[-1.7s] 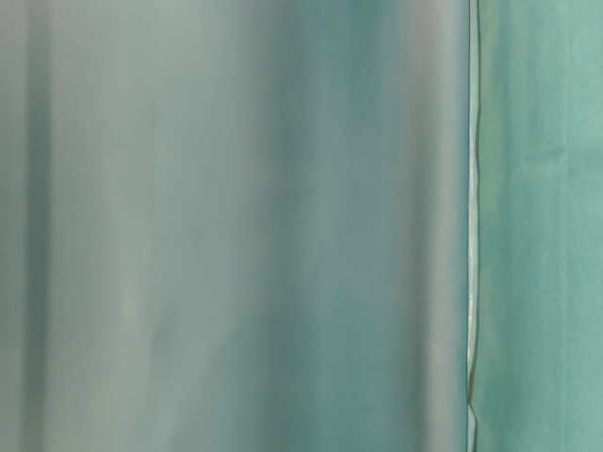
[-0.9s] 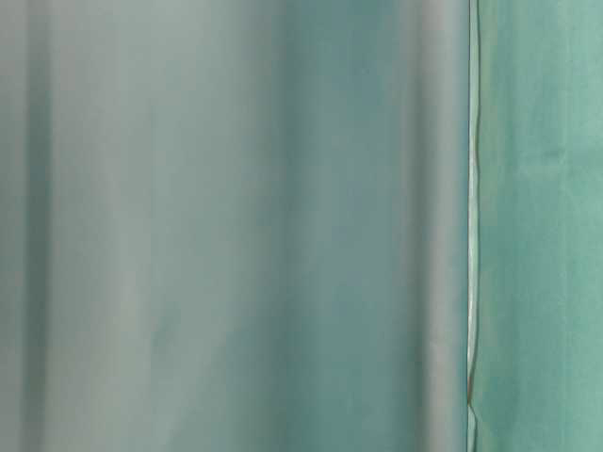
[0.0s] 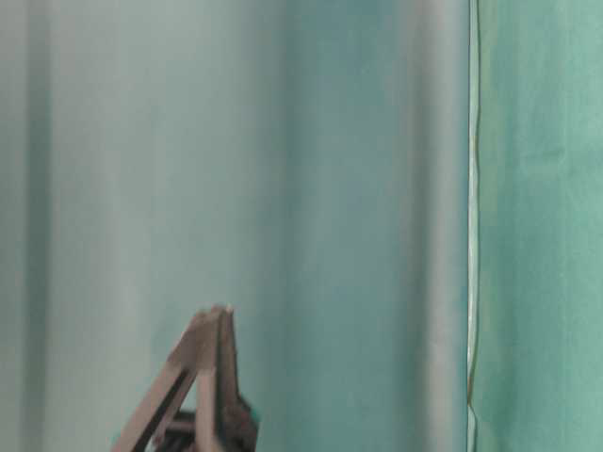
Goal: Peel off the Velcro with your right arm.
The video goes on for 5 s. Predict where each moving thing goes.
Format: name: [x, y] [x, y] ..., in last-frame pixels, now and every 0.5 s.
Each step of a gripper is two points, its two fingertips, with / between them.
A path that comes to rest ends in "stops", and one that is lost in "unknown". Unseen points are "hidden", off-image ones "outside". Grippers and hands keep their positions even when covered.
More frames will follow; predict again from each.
black Velcro strap: hidden hidden hidden hidden hidden hidden hidden hidden [542, 207] [397, 247] [301, 293]
left gripper: [224, 308]/[204, 314] [303, 289]/[288, 290] [382, 270]/[372, 267] [487, 257]/[474, 254] [595, 230]/[576, 234] [600, 225]/[592, 229] [601, 220]/[601, 225] [599, 215]/[598, 217] [553, 212]/[547, 214] [410, 253]/[404, 253] [311, 297]/[304, 294]

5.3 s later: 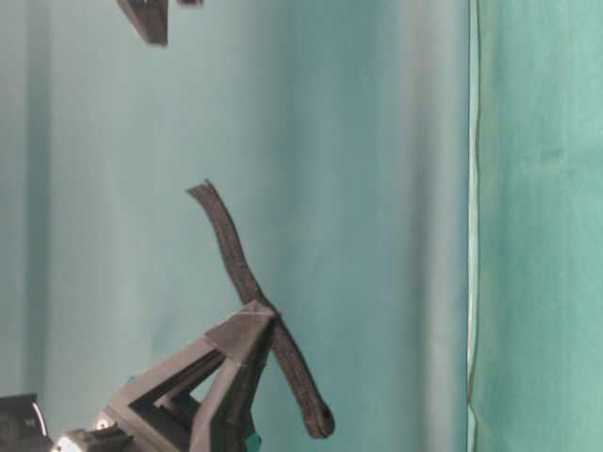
black Velcro strap: [261, 310] [244, 328] [247, 339] [252, 340] [253, 341] [253, 341] [253, 341] [251, 340] [251, 338] stops
left gripper: [269, 310]/[260, 306] [239, 321]/[246, 327] [240, 329]/[250, 337] [244, 332]/[255, 340] stops
right gripper: [158, 43]/[191, 4] [174, 112]/[223, 92] [186, 166]/[243, 157] [190, 200]/[250, 197] [195, 221]/[258, 219] [196, 227]/[261, 224] [196, 228]/[258, 224] [199, 228]/[250, 224] [207, 225]/[253, 220] [219, 217]/[265, 210] [218, 217]/[264, 210]

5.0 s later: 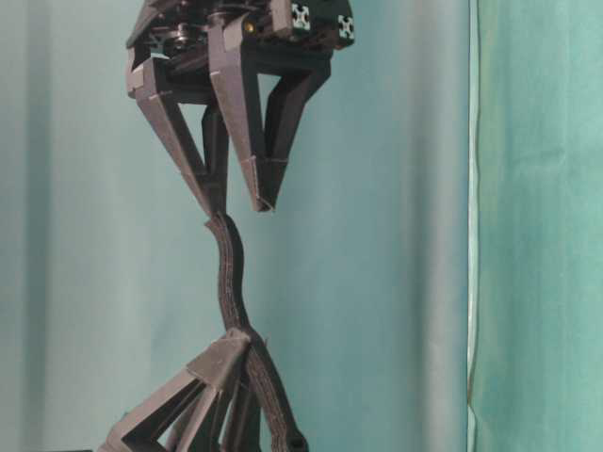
right gripper: [218, 217]/[264, 210] [211, 218]/[261, 212] [209, 218]/[267, 213] [205, 215]/[263, 211] [206, 215]/[264, 211] [209, 222]/[269, 217] [213, 231]/[265, 225] [219, 230]/[247, 227] [225, 231]/[234, 230] [231, 239]/[240, 238] [235, 253]/[244, 252]

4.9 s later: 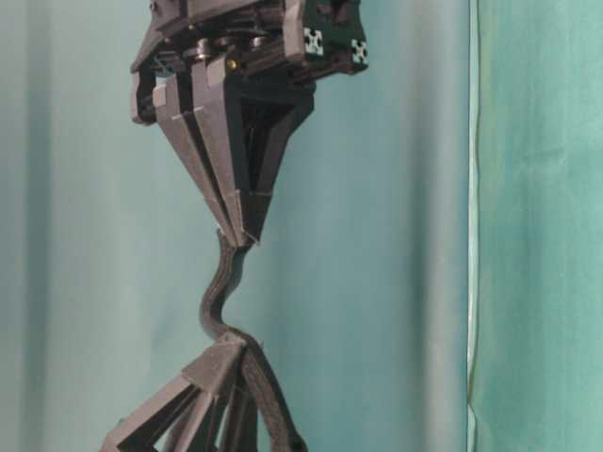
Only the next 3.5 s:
black Velcro strap: [245, 341] [239, 335] [240, 335] [242, 339] [243, 342] [245, 347] [246, 351] [246, 353]
left gripper: [238, 336]/[250, 345] [233, 333]/[244, 341] [230, 331]/[241, 339] [229, 329]/[241, 337] [226, 327]/[238, 335] [223, 325]/[236, 333] [220, 324]/[234, 331] [216, 322]/[231, 330]
right gripper: [236, 246]/[244, 245] [233, 280]/[242, 281] [261, 316]/[269, 317] [290, 352]/[299, 352] [329, 383]/[340, 383] [365, 396]/[376, 395] [385, 400]/[397, 396] [401, 401]/[414, 395]

